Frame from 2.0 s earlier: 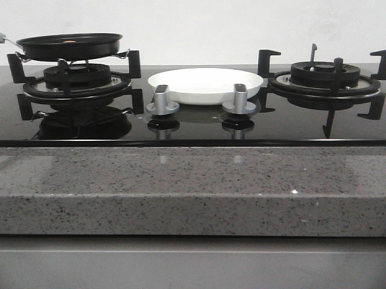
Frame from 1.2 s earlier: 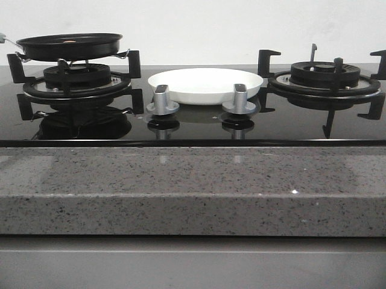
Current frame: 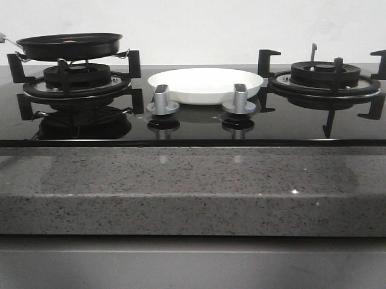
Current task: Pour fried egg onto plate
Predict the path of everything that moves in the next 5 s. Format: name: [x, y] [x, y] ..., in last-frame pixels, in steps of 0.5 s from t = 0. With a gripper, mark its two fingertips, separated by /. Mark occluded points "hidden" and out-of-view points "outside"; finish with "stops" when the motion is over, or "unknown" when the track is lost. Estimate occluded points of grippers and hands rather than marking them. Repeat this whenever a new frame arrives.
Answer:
robot's right gripper: outside outside outside outside outside outside/[321, 5] [258, 44]/[282, 48] [254, 75]/[274, 78] [257, 82]/[264, 83] [254, 64]/[255, 64] outside

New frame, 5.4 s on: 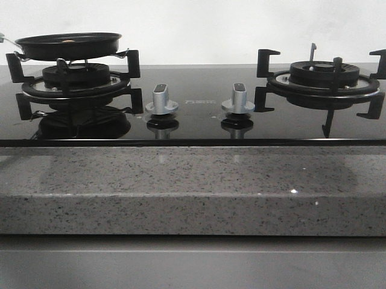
white plate: hidden [200, 66] [194, 83] [192, 90] stops
robot's right gripper: outside [276, 46]/[278, 47] [267, 77]/[269, 77] stops

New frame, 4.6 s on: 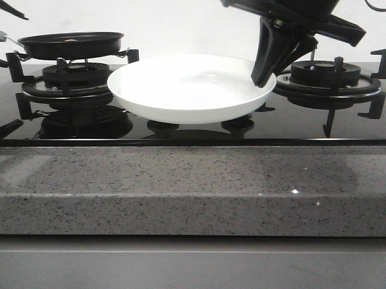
black frying pan: [71, 46] [71, 46] [71, 46] [71, 42] [86, 20] [105, 4] [147, 16] [162, 18] [152, 14] [77, 4] [62, 25]
fried egg: [71, 43] [71, 43] [71, 43] [72, 41] [87, 20] [108, 6] [156, 18] [188, 48] [201, 84] stops

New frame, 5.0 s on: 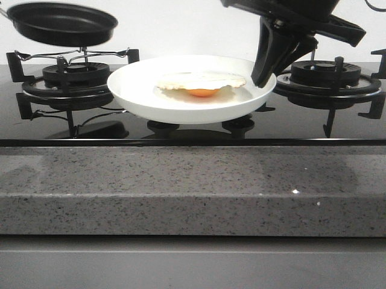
white plate: [192, 90] [192, 90] [192, 90] [192, 90] [192, 90] [192, 90] [192, 90] [193, 86] [196, 69] [198, 58] [200, 72]
black frying pan: [62, 25] [63, 42] [63, 43] stops
fried egg: [201, 84] [201, 84] [201, 84] [201, 84] [201, 84] [201, 84] [201, 84] [202, 81] [203, 64] [204, 55] [204, 69]
robot's right gripper: [266, 77]/[268, 77] [266, 77]/[268, 77] [266, 77]/[268, 77] [266, 77]/[268, 77] [266, 77]/[268, 77] [266, 77]/[268, 77] [266, 77]/[268, 77] [266, 77]/[268, 77] [264, 66]/[266, 67] [259, 52]/[260, 53] [259, 73]/[267, 76]

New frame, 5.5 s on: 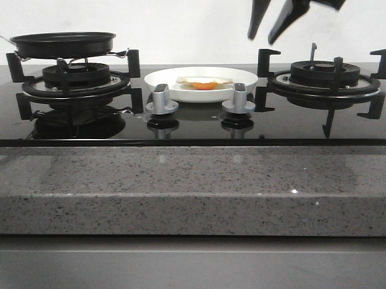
robot's right gripper: [258, 33]/[275, 38] outside outside outside outside outside outside outside outside outside outside

